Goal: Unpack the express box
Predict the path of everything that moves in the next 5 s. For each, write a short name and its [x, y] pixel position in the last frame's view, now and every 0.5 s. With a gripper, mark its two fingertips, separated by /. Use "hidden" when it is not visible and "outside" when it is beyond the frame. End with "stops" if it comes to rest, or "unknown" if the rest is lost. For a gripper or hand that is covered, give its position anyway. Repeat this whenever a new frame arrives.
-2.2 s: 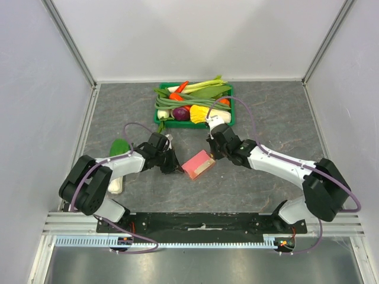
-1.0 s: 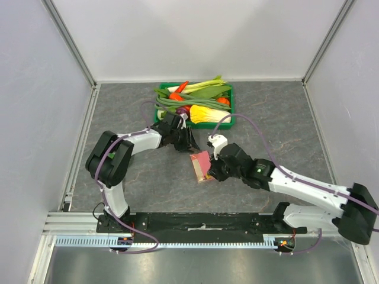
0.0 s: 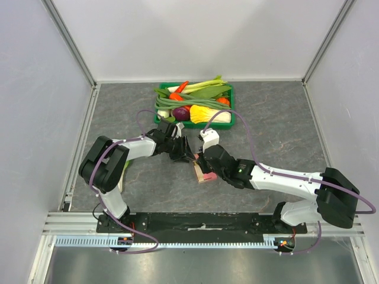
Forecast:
yellow utility knife: [198, 162] [198, 162] [198, 163] [198, 165] [199, 167] [201, 171] [203, 175] [203, 177] [206, 179] [206, 179] [208, 174]
robot's right gripper: [198, 160]/[199, 160] [199, 161]/[199, 161] [198, 160]/[198, 160] [198, 161]/[198, 161] [198, 165]/[198, 165] [200, 170]/[201, 170] [203, 173]/[204, 172] [202, 174]/[203, 174] [208, 177]/[208, 177] [202, 177]/[203, 176] [210, 169]/[211, 169]

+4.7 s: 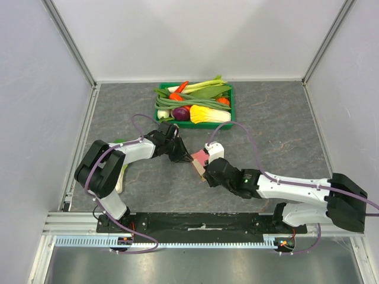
pink taped cardboard box: [203, 165] [201, 163] [200, 163] [199, 164] [195, 163] [197, 163] [198, 163] [200, 164] [199, 166] [200, 166] [203, 166]
yellow utility knife: [205, 178] [210, 171] [216, 170] [212, 167] [208, 168] [210, 157] [215, 147] [217, 159] [213, 175] [213, 163] [211, 157]
robot's left gripper: [190, 160]/[191, 159] [188, 156]/[188, 156] [180, 156]/[188, 153] [184, 159]/[190, 157] [195, 145]/[200, 143] [185, 155]/[189, 154] [178, 173]/[180, 173] [181, 166]/[184, 166] [184, 150]/[191, 150] [178, 156]/[190, 155] [188, 168]/[199, 167]
robot's right gripper: [205, 175]/[206, 175] [211, 169]/[212, 168] [219, 168]/[220, 167] [215, 157]/[216, 157] [204, 169]/[205, 169] [212, 148]/[213, 148] [213, 141]/[214, 141] [216, 153]/[217, 153] [213, 170]/[214, 170] [213, 157]/[213, 157] [212, 152]/[212, 152]

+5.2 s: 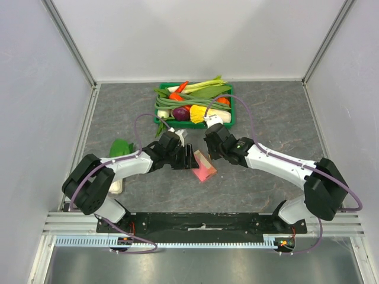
pink taped cardboard box: [203, 166] [202, 166] [202, 166] [198, 166] [193, 168] stops
yellow utility knife: [211, 156] [211, 155] [211, 153] [204, 153] [195, 156] [194, 155] [206, 158] [211, 176] [205, 183] [206, 180] [209, 172]
robot's left gripper: [189, 167]/[198, 166] [194, 168]/[195, 168] [192, 169]/[193, 169] [190, 170]/[190, 170] [184, 172]/[184, 172] [174, 162]/[174, 162] [173, 152]/[185, 151] [183, 150]/[195, 149] [184, 156]/[194, 155] [182, 156]/[190, 156] [179, 158]/[188, 158]
robot's right gripper: [211, 151]/[212, 150] [210, 150]/[211, 150] [210, 149]/[210, 149] [205, 148]/[206, 148] [196, 153]/[197, 152] [193, 149]/[193, 149] [209, 152]/[210, 151] [214, 178]/[215, 178] [204, 179]/[205, 178] [207, 175]/[207, 175] [211, 169]/[212, 169]

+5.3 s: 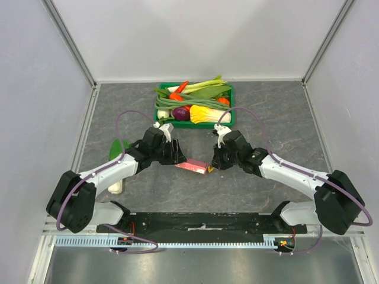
yellow utility knife: [211, 168] [210, 167] [211, 167] [211, 162] [209, 149] [206, 150] [202, 153] [199, 156] stops
robot's left gripper: [178, 160]/[186, 160] [179, 154]/[188, 153] [180, 156]/[189, 153] [177, 162]/[186, 160] [177, 159]/[187, 156] [175, 170]/[178, 169] [174, 176]/[177, 175] [175, 173]/[178, 172] [175, 172]/[177, 171] [177, 168]/[180, 167] [178, 170]/[183, 169]
robot's right gripper: [211, 164]/[212, 164] [209, 161]/[210, 161] [210, 163]/[211, 163] [211, 159]/[212, 158] [211, 144]/[211, 144] [204, 144]/[205, 143] [202, 153]/[203, 153] [200, 154]/[200, 153] stops

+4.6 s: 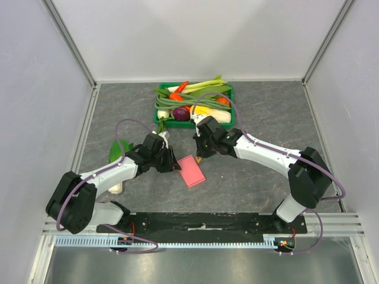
pink taped cardboard box: [191, 171] [190, 170] [190, 170] [190, 169] [195, 165] [197, 162] [198, 163] [199, 166] [199, 166] [198, 165] [199, 162]
yellow utility knife: [199, 159] [198, 158] [198, 157] [198, 157] [200, 155] [201, 156] [202, 156] [211, 153] [209, 157] [206, 156] [205, 153]
robot's left gripper: [177, 169]/[180, 168] [179, 169]/[184, 168] [175, 168]/[182, 167] [180, 172]/[184, 171] [186, 166]/[189, 165] [191, 161]/[194, 161] [187, 156]/[191, 156] [180, 144]/[190, 144] [179, 159]/[188, 158] [182, 164]/[190, 163] [189, 167]/[193, 166]
robot's right gripper: [199, 154]/[200, 153] [198, 153]/[199, 152] [199, 152]/[199, 152] [199, 152]/[199, 152] [200, 150]/[200, 150] [200, 154]/[201, 153] [202, 153]/[202, 153] [212, 149]/[213, 149] [208, 152]/[209, 152] [207, 151]/[208, 151] [206, 150]/[207, 149]

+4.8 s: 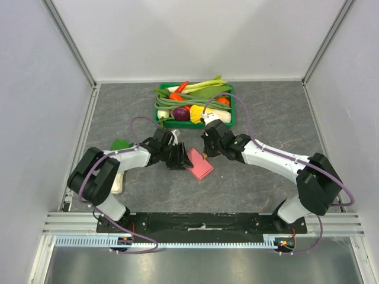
pink taped cardboard box: [198, 164] [200, 160] [202, 156] [201, 156] [200, 157] [200, 157] [200, 157] [200, 157] [200, 156] [200, 156] [199, 153]
yellow utility knife: [205, 155] [205, 151] [205, 149] [206, 148] [207, 147] [213, 143] [219, 145] [226, 146] [232, 147] [235, 147] [235, 148]
robot's left gripper: [186, 168]/[193, 166] [192, 164]/[196, 163] [197, 158]/[201, 157] [200, 149]/[204, 148] [200, 149]/[204, 148] [200, 148]/[204, 148] [200, 139]/[205, 139] [191, 139]/[198, 147] [199, 143]/[200, 155] [204, 150]/[203, 162] [202, 152]/[202, 156]
robot's right gripper: [206, 150]/[207, 150] [205, 147]/[206, 147] [205, 145]/[206, 145] [204, 148]/[204, 148] [207, 148]/[207, 147] [214, 138]/[214, 138] [219, 140]/[220, 140] [226, 145]/[227, 145] [234, 143]/[235, 143] [237, 143]/[238, 143] [238, 144]/[239, 144]

